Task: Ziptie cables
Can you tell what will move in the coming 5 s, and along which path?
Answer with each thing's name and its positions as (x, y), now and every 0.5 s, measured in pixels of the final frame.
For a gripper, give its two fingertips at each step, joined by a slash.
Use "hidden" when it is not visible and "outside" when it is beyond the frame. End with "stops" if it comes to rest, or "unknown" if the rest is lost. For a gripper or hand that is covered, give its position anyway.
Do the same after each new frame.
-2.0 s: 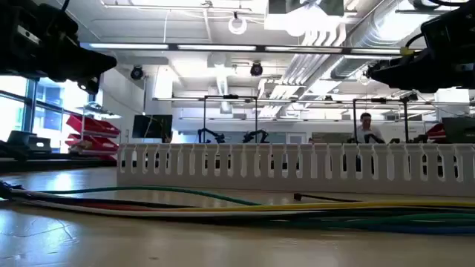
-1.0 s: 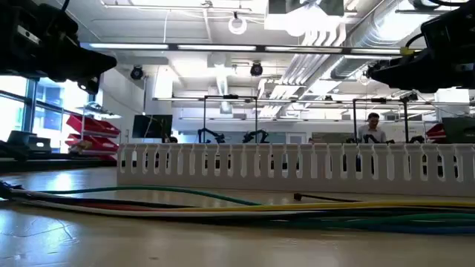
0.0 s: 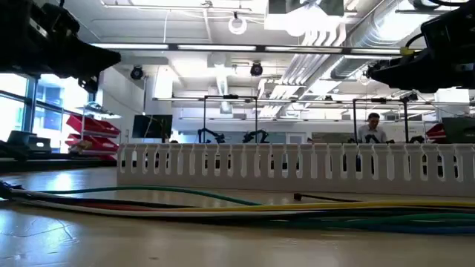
white slotted cable duct: (298, 168) (298, 168) (298, 168) (298, 168) (302, 168) (283, 166) (264, 164) (246, 162) stops
multicolored cable bundle: (249, 213) (249, 213) (249, 213) (249, 213) (249, 213) (249, 213) (249, 213) (249, 213) (249, 213) (249, 213) (261, 208)
left gripper: (120, 57)/(96, 89) (117, 77)/(93, 103) (141, 74)/(111, 89) (189, 111)/(183, 82) (199, 167)/(192, 150) (196, 166)/(190, 153) (192, 166)/(188, 157) (189, 165)/(186, 160) (166, 118)/(163, 113) (60, 104)/(55, 99) (50, 115)/(49, 109)

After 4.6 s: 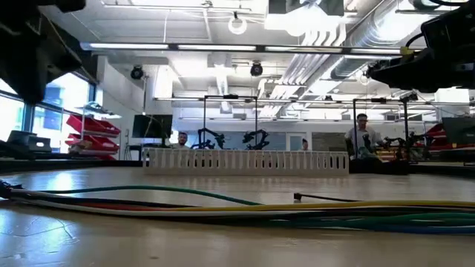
multicolored cable bundle: (249, 213) (264, 207) (279, 201) (442, 37) (349, 30) (375, 78) (345, 104) (260, 179) (256, 180) (257, 180) (261, 177)
left gripper: (34, 103)/(30, 98) (54, 118)/(54, 111) (74, 133)/(78, 125) (186, 7)/(181, 4) outside (228, 58)/(224, 54) (214, 78)/(209, 73) (132, 148)/(137, 145) (125, 174)/(133, 171) (126, 175)/(134, 172) (136, 166)/(143, 163)
right gripper: (370, 75)/(367, 70) (370, 75)/(367, 70) (370, 75)/(367, 70) (370, 75)/(367, 70) (370, 75)/(367, 70) (370, 75)/(367, 70) (370, 75)/(367, 70) (370, 75)/(367, 70) (370, 75)/(367, 70) (370, 74)/(368, 70) (378, 59)/(373, 74)

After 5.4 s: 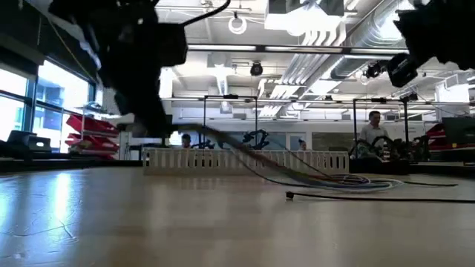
multicolored cable bundle: (273, 165) (249, 154) (239, 133) (233, 139) (226, 139) (224, 149) (229, 163) (236, 175) (240, 177) stops
left gripper: (161, 136)/(167, 132) (150, 105)/(154, 101) (145, 64)/(150, 60) (135, 66)/(141, 63) (122, 69)/(128, 66) (113, 88)/(119, 85) (111, 123)/(118, 120) (113, 162)/(120, 159) (113, 168)/(119, 165) (128, 141)/(134, 135) (219, 120)/(178, 123)
right gripper: (396, 24)/(393, 82) (355, 41)/(336, 66) (212, 56)/(214, 75) (165, 125)/(175, 121) (241, 166)/(242, 157) (282, 183)/(277, 176) (315, 183)/(309, 178) (357, 181)/(352, 176) (371, 152)/(365, 148) (362, 127)/(357, 120) outside

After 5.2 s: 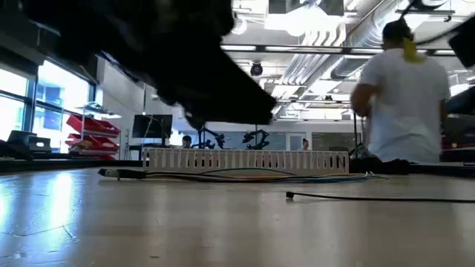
multicolored cable bundle: (241, 177) (241, 177) (241, 177) (241, 177) (241, 177) (242, 177) (246, 173) (258, 159) (259, 156) (259, 154) (260, 152)
black zip tie: (384, 199) (362, 198) (309, 196) (275, 195) (269, 195) (269, 195) (269, 195) (268, 195) (262, 196) (257, 196) (253, 197)
left gripper: (273, 117)/(200, 128) (282, 185)/(205, 171) (228, 202)/(158, 173) (219, 147)/(133, 136) (187, 132)/(129, 130) (129, 164)/(125, 157) (120, 179)/(125, 175) (131, 169)/(137, 164) (136, 140)/(142, 136) (142, 111)/(146, 108) (142, 93)/(147, 90)
right gripper: outside (416, 126)/(406, 117) (391, 152)/(379, 146) (357, 158)/(348, 153) (333, 165)/(321, 157) (317, 182)/(300, 174) (318, 176)/(310, 171) (319, 148)/(315, 143) (293, 126)/(293, 117) (268, 104)/(271, 92) (248, 111)/(254, 98)

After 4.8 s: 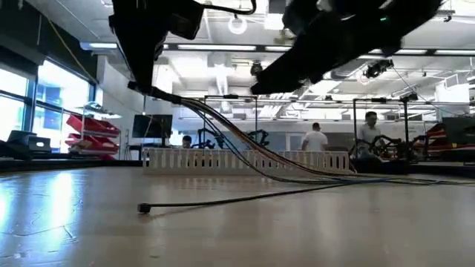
multicolored cable bundle: (260, 152) (260, 151) (271, 139) (325, 78) (380, 44) (354, 147) (343, 166) (335, 186) stops
black zip tie: (254, 197) (252, 197) (256, 195) (270, 194) stops
left gripper: (145, 94)/(149, 91) (139, 92)/(144, 89) (146, 82)/(150, 78) (196, 51)/(200, 47) (238, 75)/(244, 71) (200, 146)/(205, 142) (192, 166)/(196, 162) (182, 167)/(186, 161) (186, 144)/(190, 130) (170, 133)/(179, 126) (137, 144)/(144, 131)
right gripper: (252, 90)/(258, 76) (243, 141)/(248, 131) (260, 163)/(260, 156) (338, 93)/(328, 90) (446, 63)/(415, 63) (398, 177)/(390, 174) (435, 190)/(428, 187) (468, 175)/(462, 170) (425, 137)/(406, 136) (358, 167)/(347, 155) (311, 165)/(285, 154)

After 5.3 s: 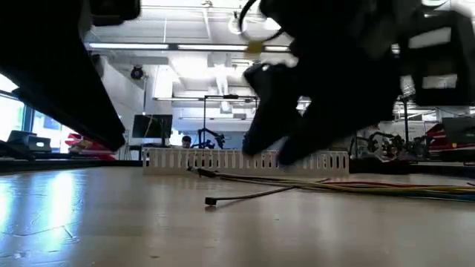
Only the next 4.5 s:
multicolored cable bundle: (338, 186) (338, 186) (338, 186) (344, 186) (348, 186) stops
black zip tie: (267, 193) (267, 193) (264, 193) (260, 171) (254, 147) (248, 123) (253, 119) (256, 119) stops
left gripper: (117, 150)/(123, 133) (119, 136)/(124, 117) (128, 129)/(134, 112) (143, 171)/(147, 152) (174, 186)/(174, 165) (216, 163)/(212, 143) (238, 141)/(233, 124) (252, 125)/(247, 111) (255, 119)/(254, 108) (258, 113)/(260, 105)
right gripper: (283, 163)/(248, 154) (232, 203)/(209, 197) (215, 202)/(204, 200) (205, 157)/(197, 152) (193, 110)/(187, 103) (187, 72)/(181, 63) (192, 67)/(186, 57) (196, 67)/(190, 57) stops

